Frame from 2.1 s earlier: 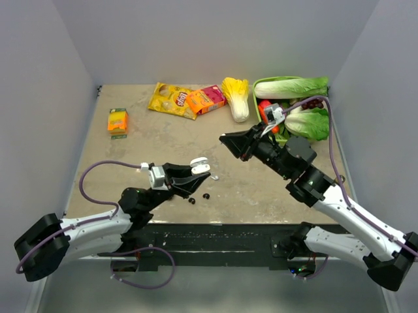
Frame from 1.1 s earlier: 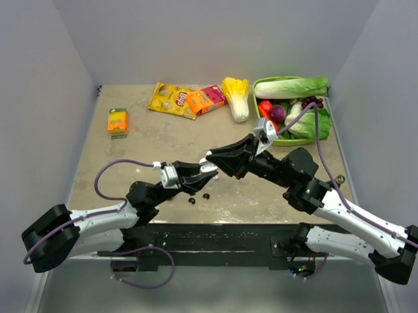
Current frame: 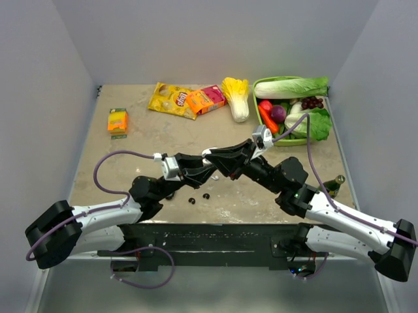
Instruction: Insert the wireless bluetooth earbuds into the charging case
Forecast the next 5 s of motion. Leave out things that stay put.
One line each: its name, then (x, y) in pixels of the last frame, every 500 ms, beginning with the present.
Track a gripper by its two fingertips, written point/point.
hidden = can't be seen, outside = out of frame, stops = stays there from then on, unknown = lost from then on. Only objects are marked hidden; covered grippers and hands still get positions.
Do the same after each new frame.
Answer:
white charging case: (210, 156) (210, 155) (210, 154) (210, 153) (210, 153) (208, 152) (206, 154) (185, 167) (172, 172) stops
white earbud: (208, 153) (208, 153) (207, 153) (208, 153) (208, 153) hidden (203, 158) (182, 171) (169, 177) stops
robot's left gripper: (218, 156)/(221, 163) (217, 155)/(220, 161) (217, 154)/(220, 160) (217, 154)/(220, 160) (217, 154)/(220, 160) (216, 153)/(219, 159) (215, 153)/(218, 159) (192, 165)/(195, 171) (178, 171)/(181, 177) stops
robot's right gripper: (206, 154)/(208, 151) (206, 153)/(208, 150) (205, 154)/(207, 151) (204, 155)/(208, 150) (203, 155)/(208, 149) (201, 153)/(207, 147) (221, 143)/(229, 134) (220, 172)/(226, 168) (221, 179)/(221, 179) (221, 181)/(221, 181) (218, 174)/(218, 174)

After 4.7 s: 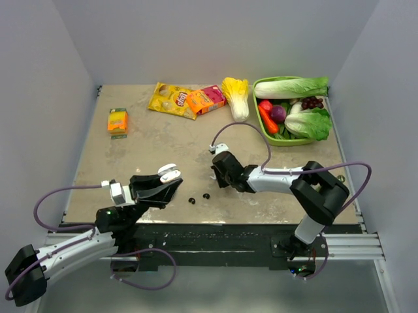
white earbud: (214, 177) (212, 177) (212, 177) (212, 177) (213, 175) (211, 173) (208, 171) (208, 171) (208, 171) hidden hidden
robot's right gripper: (220, 178)/(220, 178) (217, 170)/(217, 170) (216, 182)/(216, 182) (213, 179)/(213, 179) (219, 174)/(219, 174) (218, 169)/(218, 169) (212, 170)/(224, 166) (208, 168)/(216, 165) (214, 173)/(214, 173) (208, 174)/(208, 174) (206, 169)/(206, 169)

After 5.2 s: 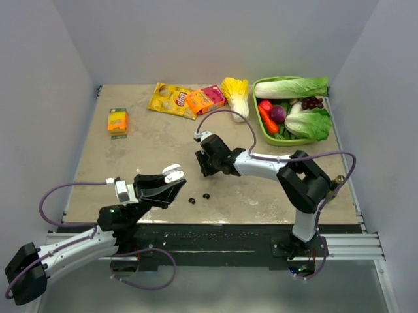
white charging case: (173, 173) (174, 173) (172, 174) (169, 174) (169, 174) (170, 174) (171, 174) (174, 174) (182, 172) (194, 173) (200, 168)
white earbud: (170, 178) (171, 178) (169, 178) (166, 179) (167, 179) (167, 179) (168, 179) (172, 178) (180, 176) (192, 177) (196, 172)
white earbud: hidden (208, 168) (208, 168) (208, 168) (208, 168) (209, 168) (210, 168) (214, 158) (222, 134) (224, 151) (217, 161)
robot's left gripper: (183, 172)/(185, 179) (183, 172)/(185, 178) (183, 173)/(185, 179) (179, 173)/(181, 180) (179, 174)/(181, 180) (180, 174)/(182, 180) (181, 174)/(183, 180) (180, 174)/(182, 180) (190, 171)/(192, 177) (202, 173)/(205, 179) (206, 168)/(209, 174)
robot's right gripper: (202, 170)/(207, 168) (197, 152)/(205, 149) (205, 155)/(217, 151) (203, 164)/(213, 160) (205, 168)/(213, 165) (206, 168)/(212, 166) (208, 168)/(211, 166) (210, 165)/(213, 163) (220, 132)/(223, 130) (223, 152)/(225, 149) (215, 162)/(217, 159)

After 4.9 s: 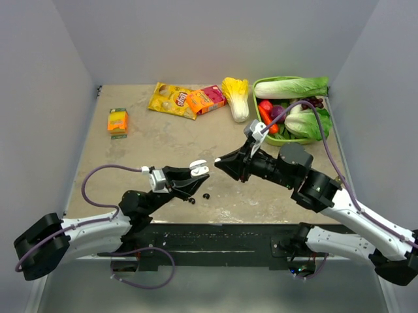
white charging case: (199, 168) (202, 166) (206, 168) (207, 167) (207, 166) (208, 165) (209, 163) (210, 161) (212, 158) stops
white earbud: (196, 172) (199, 170) (203, 172) (204, 171) (204, 170) (205, 169) (206, 167) (207, 165) (209, 162) stops
white earbud: (217, 160) (217, 164) (216, 159) (215, 161) (214, 161) (214, 160) (216, 158) (217, 157) (219, 154) stops
robot's left gripper: (205, 168)/(208, 174) (208, 166)/(212, 172) (212, 169)/(215, 175) (212, 168)/(215, 175) (214, 166)/(217, 173) (214, 166)/(217, 172) (215, 163)/(218, 170) (216, 162)/(219, 168) (218, 159)/(221, 165) stops

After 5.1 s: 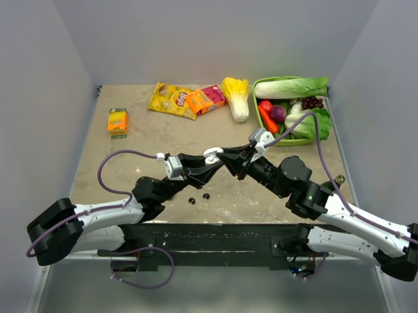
robot's right gripper: (215, 155)/(218, 151) (216, 152)/(219, 149) (215, 154)/(220, 148) (212, 157)/(220, 148) (211, 158)/(221, 148) (211, 158)/(222, 147) (211, 155)/(223, 145) (220, 147)/(234, 138) (220, 147)/(235, 138) (215, 153)/(230, 143) (215, 153)/(231, 143)

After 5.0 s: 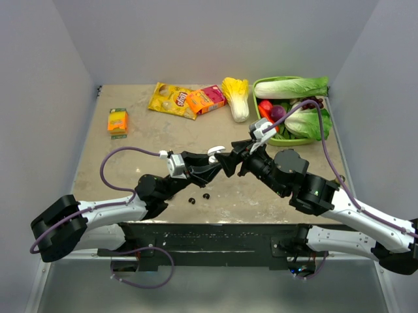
white charging case: (217, 155) (217, 155) (217, 155) (217, 155) (217, 160) (211, 171) (211, 172) (209, 167) (203, 149) (201, 147) (199, 146)
white earbud: (214, 159) (214, 159) (214, 159) (214, 160) (214, 164) (208, 174) (208, 175) hidden hidden hidden hidden
white earbud: hidden hidden hidden (221, 158) (221, 162) (216, 174) (216, 174) hidden hidden hidden hidden
robot's left gripper: (224, 155)/(227, 161) (224, 155)/(227, 161) (224, 155)/(227, 161) (224, 156)/(227, 162) (223, 159)/(226, 165) (218, 172)/(220, 179) (218, 171)/(220, 179) (216, 164)/(219, 171) (199, 153)/(203, 153) (204, 149)/(207, 148) (199, 151)/(204, 149)
robot's right gripper: (215, 153)/(231, 143) (217, 152)/(232, 142) (218, 151)/(234, 141) (220, 151)/(236, 141) (232, 141)/(246, 134) (218, 141)/(218, 141) (211, 155)/(211, 155) (218, 153)/(219, 153) (222, 164)/(231, 160) (219, 173)/(229, 167) (220, 173)/(231, 167)

